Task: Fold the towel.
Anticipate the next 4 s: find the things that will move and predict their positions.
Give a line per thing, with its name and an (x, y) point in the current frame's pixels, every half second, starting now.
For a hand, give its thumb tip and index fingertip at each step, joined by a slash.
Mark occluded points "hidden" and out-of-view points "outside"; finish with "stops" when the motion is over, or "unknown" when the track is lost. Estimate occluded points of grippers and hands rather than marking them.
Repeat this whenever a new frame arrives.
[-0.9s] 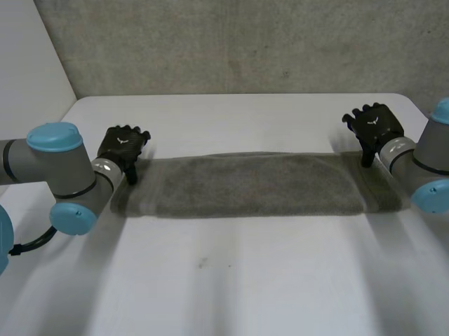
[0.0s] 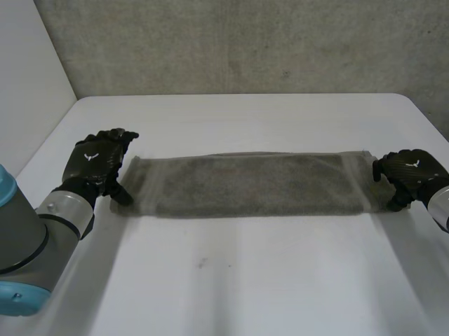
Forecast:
gray towel: (259, 185) (257, 184) (323, 198) (305, 198) (287, 198) (264, 199) (248, 201) stops
left robot hand: (130, 202)/(137, 135) (131, 210)/(140, 144) (131, 211)/(138, 144) (134, 212)/(142, 144) (137, 212)/(146, 144) (137, 208)/(147, 138) (171, 200)/(181, 131) (217, 197)/(225, 132) (206, 200)/(210, 136)
right robot hand: (391, 208)/(377, 178) (395, 205)/(382, 186) outside outside (363, 224)/(348, 202) (295, 232)/(275, 207) (250, 218)/(228, 176) (287, 180)/(270, 117) (291, 171)/(272, 110)

